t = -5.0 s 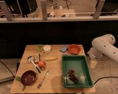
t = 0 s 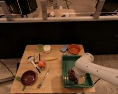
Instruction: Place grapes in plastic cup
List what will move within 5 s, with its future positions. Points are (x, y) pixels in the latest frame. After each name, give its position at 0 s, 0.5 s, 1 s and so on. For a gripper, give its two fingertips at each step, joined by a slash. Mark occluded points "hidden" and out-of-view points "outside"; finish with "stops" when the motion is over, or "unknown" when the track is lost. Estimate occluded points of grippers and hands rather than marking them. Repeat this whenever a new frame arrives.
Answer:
robot's right gripper: (79, 83)/(72, 69) (78, 83)/(71, 70) (78, 84)/(72, 71) (78, 84)/(72, 71) (77, 83)/(71, 72) (77, 83)/(71, 71) (77, 83)/(72, 71) (76, 82)/(72, 72) (77, 81)/(73, 72) (76, 80)/(73, 73) (77, 78)/(75, 74)

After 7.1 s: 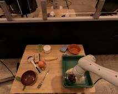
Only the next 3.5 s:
bunch of dark red grapes: (72, 77) (72, 77) (72, 77) (72, 77) (71, 74) (71, 71) (71, 66) (71, 63)
robot's right gripper: (77, 82)/(66, 73) (77, 84)/(65, 76) (76, 83)/(66, 76) (73, 80)/(69, 78) (72, 78)/(71, 77) (72, 74)/(71, 74) (71, 69)/(71, 68) (72, 66)/(71, 65)

